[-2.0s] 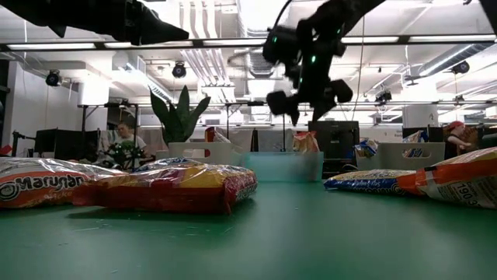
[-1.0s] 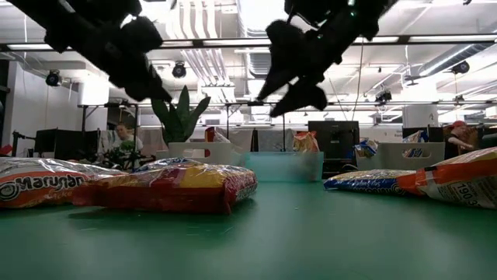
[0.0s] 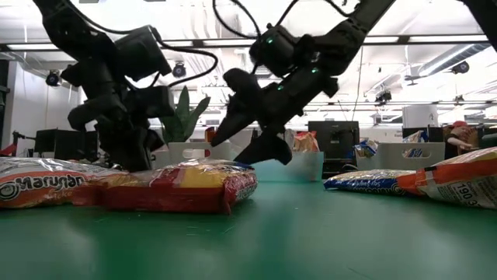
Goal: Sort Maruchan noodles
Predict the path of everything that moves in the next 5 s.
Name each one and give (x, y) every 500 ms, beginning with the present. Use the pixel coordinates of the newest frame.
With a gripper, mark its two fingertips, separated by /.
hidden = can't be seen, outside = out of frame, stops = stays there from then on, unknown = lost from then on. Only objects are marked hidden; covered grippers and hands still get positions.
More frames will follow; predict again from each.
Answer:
blue and yellow ramen packet: (203, 173) (207, 173) (208, 170) (210, 168) (214, 150) (222, 121) (229, 92) (311, 82) (371, 97) (396, 110) (397, 127)
robot's left gripper: (148, 182)/(148, 182) (151, 185)/(151, 185) (155, 183)/(155, 183) (159, 181)/(159, 181) (160, 155)/(160, 155) (172, 57)/(172, 57) (178, 24)/(178, 24) (180, 22)/(180, 22) (181, 23)/(181, 23) (185, 33)/(185, 33) (187, 37)/(187, 37)
robot's right gripper: (214, 146)/(230, 167) (201, 162)/(219, 187) (197, 155)/(212, 181) (199, 159)/(207, 174) (201, 157)/(206, 167) (205, 121)/(209, 132) (231, 78)/(235, 89) (309, 72)/(312, 76) (367, 90)/(365, 89) (398, 103)/(390, 103) (398, 120)/(389, 120)

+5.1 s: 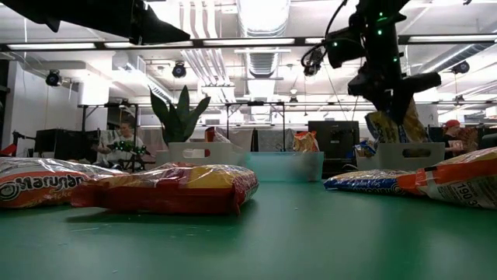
blue and yellow ramen packet: (397, 131) (401, 141) (402, 145) stops
red and yellow ramen packet: (171, 188) (171, 188) (171, 188) (171, 188) (171, 188) (171, 188) (171, 188) (176, 186) (199, 183) stops
robot's left gripper: (187, 37)/(187, 37) (187, 37)/(187, 37) (188, 39)/(188, 39) (195, 60)/(195, 60) (191, 82)/(191, 82) (187, 74)/(187, 74) (176, 110)/(176, 110) (190, 181)/(190, 181) (214, 146)/(214, 146) (167, 156)/(167, 156) (164, 181)/(164, 181)
robot's right gripper: (398, 124)/(389, 123) (414, 136)/(399, 135) (395, 114)/(379, 109) (338, 83)/(343, 89) (295, 93)/(297, 103) (289, 84)/(289, 103) (290, 53)/(287, 72) (286, 61)/(283, 76) (281, 80)/(284, 92) (282, 94)/(291, 110) (260, 127)/(278, 159)

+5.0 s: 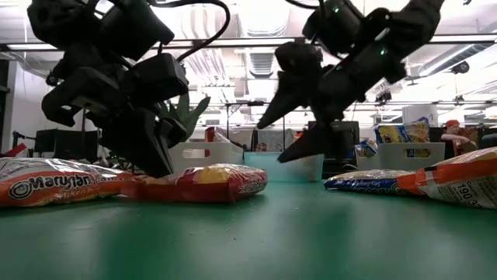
red and yellow ramen packet: (197, 184) (195, 184) (189, 180) (187, 175) (183, 168) (213, 144) (224, 131) (225, 132) (224, 129) (223, 122) (219, 110)
robot's left gripper: (164, 181)/(164, 181) (161, 184)/(161, 184) (163, 185)/(163, 185) (164, 184)/(164, 184) (163, 151)/(163, 151) (193, 56)/(193, 56) (207, 78)/(204, 66) (214, 107)/(214, 97) (217, 116)/(218, 109) (217, 112)/(218, 111) (216, 96)/(216, 94)
robot's right gripper: (260, 127)/(278, 159) (241, 152)/(261, 184) (202, 146)/(216, 186) (195, 143)/(201, 170) (199, 151)/(200, 158) (227, 125)/(228, 126) (234, 116)/(233, 115) (233, 116)/(233, 115) (232, 114)/(231, 113) (232, 115)/(231, 112) (240, 86)/(239, 84)

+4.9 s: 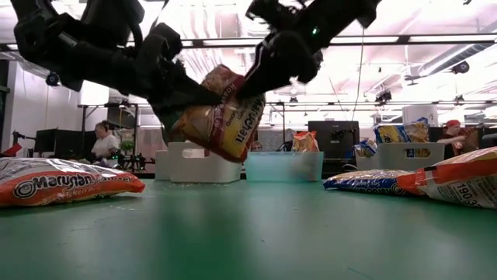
red and yellow ramen packet: (222, 115) (197, 77) (181, 94) (183, 111) (185, 127) (190, 144) (191, 153) stops
robot's left gripper: (217, 101)/(217, 99) (193, 66)/(194, 66) (178, 79)/(181, 80) (185, 102)/(187, 102) (190, 109)/(192, 109) (190, 133)/(192, 133) (187, 137)/(193, 138) (188, 113)/(195, 114) (196, 64)/(185, 57) (192, 65)/(186, 61) (196, 62)/(191, 58)
robot's right gripper: (237, 96)/(236, 93) (257, 38)/(261, 41) (276, 64)/(279, 65) (286, 82)/(291, 81) (293, 90)/(297, 88) (298, 95)/(302, 93) (299, 96)/(302, 93) (299, 96)/(303, 94) (297, 98)/(303, 102) (367, 124)/(376, 136) (404, 179)/(407, 180)

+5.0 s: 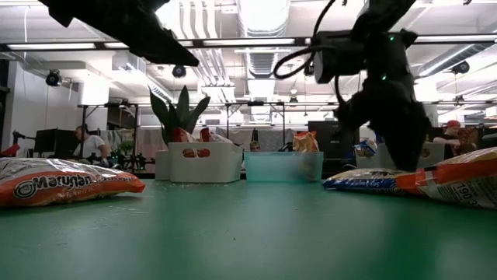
blue and yellow ramen packet: (381, 181) (272, 180) (272, 180) (273, 180) (273, 180) (267, 177) (263, 174) (261, 173) (259, 164) (264, 123) (298, 96)
robot's left gripper: (196, 62)/(190, 58) (211, 88)/(208, 86) (227, 150)/(222, 148) (222, 175)/(220, 174) (225, 184)/(224, 184) (224, 185)/(224, 185) (226, 184)/(225, 184) (227, 183)/(227, 183) (221, 173)/(220, 174) (213, 86)/(212, 86) (197, 23)/(197, 22)
robot's right gripper: (408, 176)/(411, 177) (300, 136)/(300, 137) (326, 145)/(329, 151) (330, 157)/(348, 181) (308, 154)/(326, 187) (276, 149)/(290, 185) (266, 147)/(274, 175) (268, 157)/(272, 168) (269, 160)/(269, 161) (272, 117)/(272, 117) (298, 83)/(298, 83)

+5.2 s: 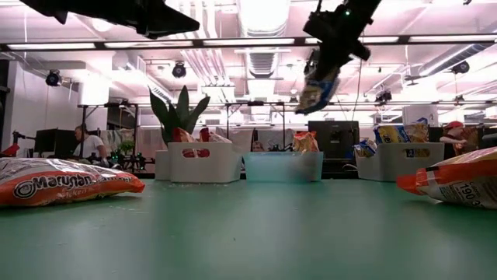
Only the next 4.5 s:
blue and yellow ramen packet: (318, 89) (370, 106) (387, 133) (387, 145) (386, 152) stops
red ramen packet: hidden hidden hidden hidden hidden hidden hidden hidden (383, 175) (288, 174)
robot's left gripper: (196, 26)/(196, 25) (197, 29)/(197, 29) (197, 30)/(197, 29) (198, 31)/(197, 31) (198, 31)/(197, 31) (198, 31)/(197, 31) (198, 31)/(197, 30) (198, 31)/(197, 30) (198, 31)/(197, 30) (195, 41)/(195, 40)
robot's right gripper: (318, 79)/(318, 79) (369, 99)/(370, 99) (391, 126)/(392, 126) (389, 145)/(390, 145) (383, 148)/(390, 145) (373, 111)/(382, 109) (355, 94)/(360, 96) (442, 116)/(442, 116) (458, 168)/(458, 168) (318, 102)/(318, 102)

